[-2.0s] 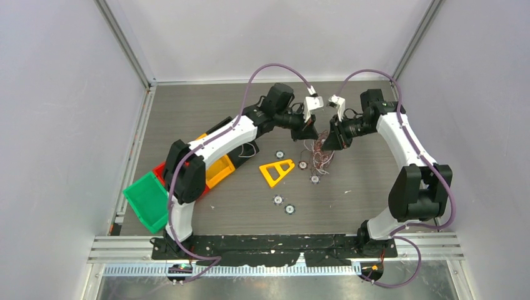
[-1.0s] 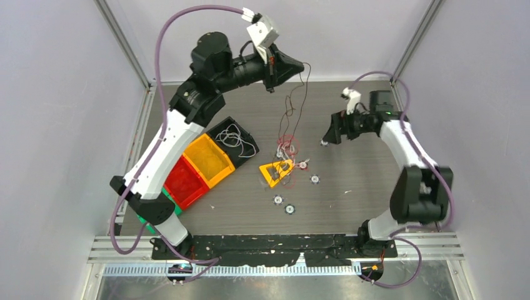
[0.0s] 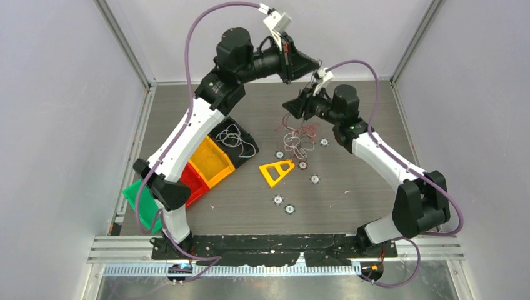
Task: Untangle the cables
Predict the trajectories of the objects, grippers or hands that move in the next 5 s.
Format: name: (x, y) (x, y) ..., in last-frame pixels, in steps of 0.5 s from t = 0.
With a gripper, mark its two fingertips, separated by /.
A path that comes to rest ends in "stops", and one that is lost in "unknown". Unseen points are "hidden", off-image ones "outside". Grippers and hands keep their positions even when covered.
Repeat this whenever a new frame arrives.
black cable: (303, 112) (301, 77) (229, 26) (166, 96) (122, 148) (110, 154) (98, 153) (98, 136) (97, 161) (143, 190) (153, 198)
brown cable: (296, 136) (305, 144) (306, 145) stops
red cable: (301, 133) (310, 142) (317, 141) (318, 145) stops
white cable: (296, 143) (309, 144) (320, 139) (319, 141) stops
robot's left gripper: (319, 62)/(319, 62) (291, 15)/(292, 15) outside (104, 28)/(105, 28) (87, 113)/(88, 113) (38, 101)/(39, 101) (38, 90)/(39, 90) (60, 83)/(61, 83) (76, 113)/(77, 113) (129, 155)/(130, 155) (130, 167)/(131, 167)
robot's right gripper: (285, 104)/(291, 101) (300, 127)/(303, 126) (309, 133)/(314, 132) (306, 142)/(323, 137) (307, 141)/(323, 135) (308, 141)/(324, 135) (308, 141)/(324, 135) (309, 141)/(324, 133) (309, 141)/(325, 134) stops

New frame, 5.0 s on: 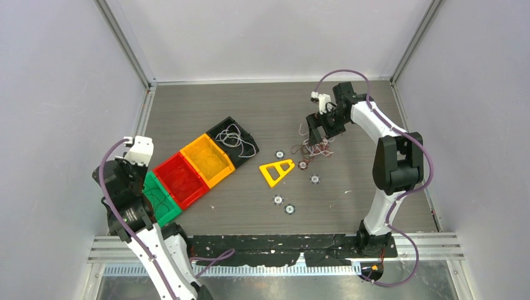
brown cable: (306, 148) (306, 148) (306, 148) (306, 148) (306, 151) (311, 154) (312, 151) (308, 150) (305, 148) (298, 145) (293, 134)
red cable: (316, 148) (316, 148) (316, 148) (318, 148) (319, 151) (318, 148) (318, 143) (316, 139) (313, 135) (309, 134) (317, 126)
white cable: (318, 144) (318, 144) (318, 144) (319, 145) (316, 147) (315, 151) (315, 145) (313, 141) (310, 138) (308, 136) (314, 129)
robot's left gripper: (129, 166)/(129, 166) (147, 185)/(148, 185) (129, 173)/(151, 179) (182, 135)/(201, 156) (274, 128)/(281, 139) (303, 127)/(308, 136) (280, 137)/(288, 146) (296, 130)/(300, 141) (297, 132)/(301, 141) (297, 134)/(297, 135) (280, 131)/(280, 132)
robot's right gripper: (310, 145)/(325, 138) (310, 146)/(326, 139) (311, 148)/(327, 141) (309, 145)/(325, 138) (312, 148)/(312, 148) (307, 142)/(308, 142) (309, 134)/(309, 134) (303, 131)/(303, 131) (301, 123)/(301, 124) (299, 123)/(299, 124) (316, 111)/(316, 111)

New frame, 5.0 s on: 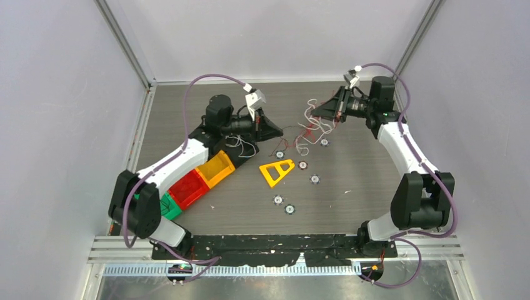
brown cable: (294, 137) (278, 111) (249, 91) (162, 70) (158, 108) (138, 102) (122, 137) (125, 153) (121, 153) (115, 152) (110, 151)
red cable: (316, 125) (327, 134) (327, 137) (332, 152) (334, 157) (334, 157) (334, 157) (334, 157) (333, 156) stops
white cable: (313, 128) (327, 139) (334, 144) (340, 149) stops
robot's left gripper: (283, 132)/(283, 133) (253, 99)/(253, 99) (192, 47)/(192, 47) (142, 8)/(142, 8) (118, 43)/(119, 43) (88, 71)/(89, 71) (88, 91)/(89, 91) (101, 120)/(102, 120) (73, 109)/(74, 109) (47, 92)/(48, 92) (25, 78)/(26, 78)
robot's right gripper: (313, 113)/(313, 113) (333, 126)/(334, 126) (338, 143)/(341, 144) (346, 147)/(347, 147) (347, 146)/(347, 146) (346, 148)/(347, 148) (346, 147)/(347, 147) (346, 148)/(347, 148) (345, 148)/(346, 148) (342, 147)/(343, 146) (340, 146)/(341, 146)

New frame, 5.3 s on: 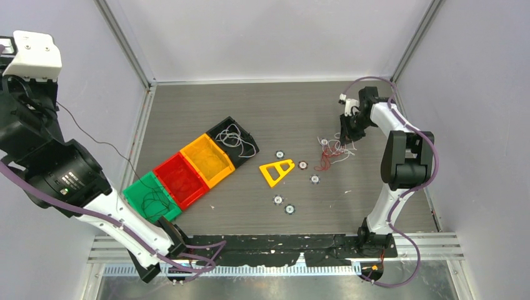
brown cable: (108, 149) (122, 127) (135, 100) (130, 107) (117, 131) (116, 157) (137, 183) (152, 197) stops
red cable: (329, 155) (328, 155) (327, 156) (326, 156) (326, 157) (325, 157) (325, 157) (325, 157) (322, 160) (311, 160) (301, 155)
white cable: (340, 148) (339, 148) (338, 148) (338, 149) (337, 149) (337, 149) (337, 149) (337, 149) (335, 150) (327, 148) (318, 145)
robot's left gripper: (12, 65)/(13, 65) (44, 58)/(46, 58) (93, 38)/(94, 38) (55, 34)/(56, 34) (75, 83)/(76, 83) (86, 130)/(87, 130) (121, 170)/(122, 170) (148, 185)/(149, 185) (136, 191)/(150, 193) (177, 132)/(196, 151) (271, 138)/(278, 158)
robot's right gripper: (340, 145)/(341, 145) (338, 145)/(339, 145) (337, 145)/(338, 145) (337, 145)/(338, 145) (336, 146)/(337, 146) (336, 148)/(337, 148) (336, 148)/(337, 148) (336, 149)/(337, 148) (334, 149)/(335, 149) (317, 150)/(317, 150) (310, 135)/(310, 135)

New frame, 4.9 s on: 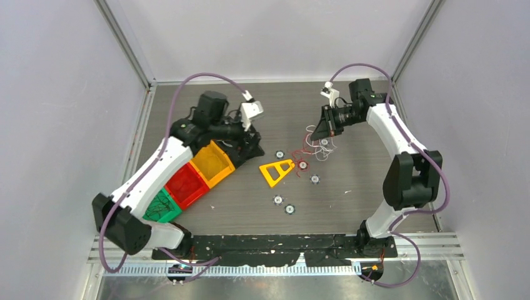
red cable: (301, 156) (301, 153) (299, 155) (286, 139) (249, 123) (173, 128) (181, 149) (169, 143) (176, 169) (181, 178) (181, 179)
white cable: (320, 145) (316, 144) (316, 151) (344, 145) (356, 147) (354, 155) stops
robot's left gripper: (256, 133)/(264, 152) (290, 146)/(294, 164) (293, 153)/(293, 154) (257, 137)/(257, 138) (209, 94)/(209, 94) (161, 109)/(162, 109) (160, 130)/(161, 130) (139, 103)/(140, 103) (165, 141)/(166, 141) (174, 167)/(174, 167) (160, 144)/(181, 152)
robot's right gripper: (311, 139)/(312, 139) (307, 136)/(307, 136) (308, 138)/(308, 138) (343, 129)/(344, 129) (348, 139)/(351, 140) (349, 145)/(352, 146) (348, 147)/(350, 148) (347, 148)/(350, 148) (347, 148)/(349, 148) (347, 149)/(348, 149) (326, 139)/(327, 139)

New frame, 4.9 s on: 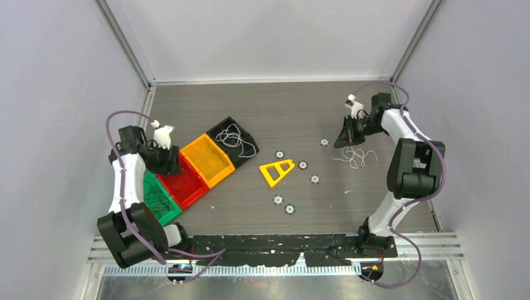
white cable: (354, 155) (354, 154) (353, 154) (336, 147) (295, 137) (297, 148) (292, 159) (287, 162) (290, 159) (294, 142) (270, 109)
robot's left gripper: (170, 168)/(181, 171) (199, 122)/(216, 145) (209, 128)/(226, 148) (207, 132)/(225, 151) (235, 124)/(248, 144) (262, 133)/(270, 154) (281, 139)/(294, 155) (282, 145)/(299, 159) (289, 153)/(296, 159) (295, 141)/(296, 141) (266, 110)/(266, 110)
robot's right gripper: (334, 146)/(335, 146) (319, 133)/(334, 128) (352, 158)/(371, 154) (333, 147)/(334, 147) (291, 120)/(292, 119) (298, 133)/(298, 133) (312, 149)/(323, 143) (333, 145)/(346, 142) stops

